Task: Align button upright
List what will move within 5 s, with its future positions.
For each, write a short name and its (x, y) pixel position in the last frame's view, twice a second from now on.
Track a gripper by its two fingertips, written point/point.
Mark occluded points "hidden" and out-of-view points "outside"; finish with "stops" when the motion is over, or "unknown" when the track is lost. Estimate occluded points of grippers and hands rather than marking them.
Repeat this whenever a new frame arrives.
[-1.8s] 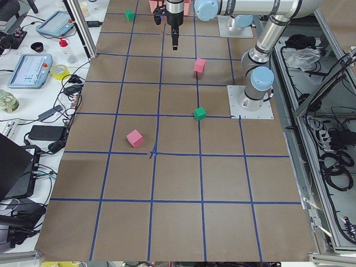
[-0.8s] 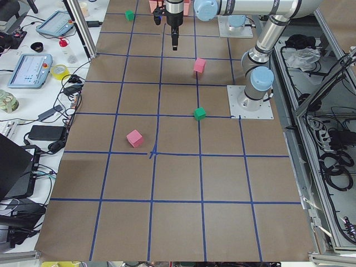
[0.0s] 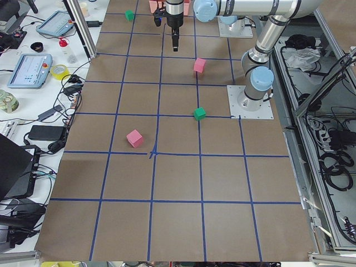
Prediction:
robot's right gripper: outside outside (171, 1)/outside (171, 2)/outside (170, 3)/outside (169, 4)/outside (169, 5)/outside (170, 7)/(170, 1) (170, 7)/(170, 4) (170, 5)/(170, 3) outside

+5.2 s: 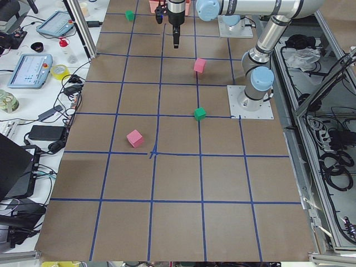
yellow-capped push button: hidden (157, 18) (158, 34) (160, 48) (161, 53) (162, 55) stops
robot's left gripper: (176, 49)/(176, 37) (173, 50)/(173, 39) (172, 51)/(172, 39) (172, 51)/(172, 39) (172, 51)/(172, 39) (172, 53)/(172, 42) (172, 52)/(173, 42) (176, 51)/(176, 40) (186, 51)/(185, 40) (184, 52)/(183, 41) (183, 54)/(184, 44)
robot's right gripper: outside (155, 10)/(155, 7) (155, 40)/(156, 37) (158, 56)/(158, 53) (160, 58)/(159, 55) (161, 59)/(160, 56) (160, 58)/(159, 51) (159, 32)/(158, 25) outside outside outside

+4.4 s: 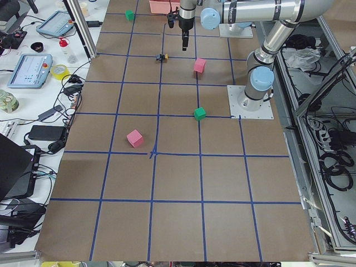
robot's left gripper: (184, 51)/(184, 41) (183, 54)/(184, 44) (180, 56)/(181, 46) (179, 57)/(181, 48) (178, 60)/(180, 50) (174, 62)/(175, 52) (170, 62)/(170, 52) (167, 63)/(167, 53) (165, 63)/(166, 55) (165, 62)/(165, 55) (165, 59)/(165, 55)

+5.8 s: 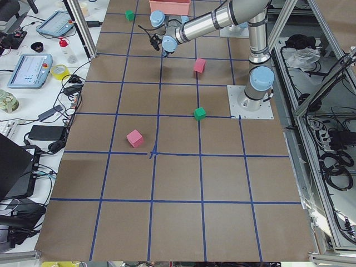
yellow-capped push button: (166, 53) (167, 48) (168, 43) (169, 45) (169, 47) (170, 49) (169, 51) (169, 52) hidden hidden hidden
robot's left gripper: (172, 53)/(170, 50) (175, 44)/(171, 41) (172, 44)/(167, 43) (171, 44)/(167, 43) (173, 47)/(169, 46) (173, 48)/(169, 47) (173, 49)/(168, 49) (174, 50)/(168, 49) (176, 49)/(163, 48) (168, 48)/(156, 46) (158, 44)/(144, 38)

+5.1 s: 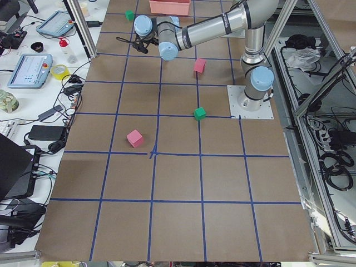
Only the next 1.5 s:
robot's left gripper: (156, 44)/(143, 37) (154, 60)/(148, 48) (163, 60)/(161, 49) (168, 53)/(167, 42)

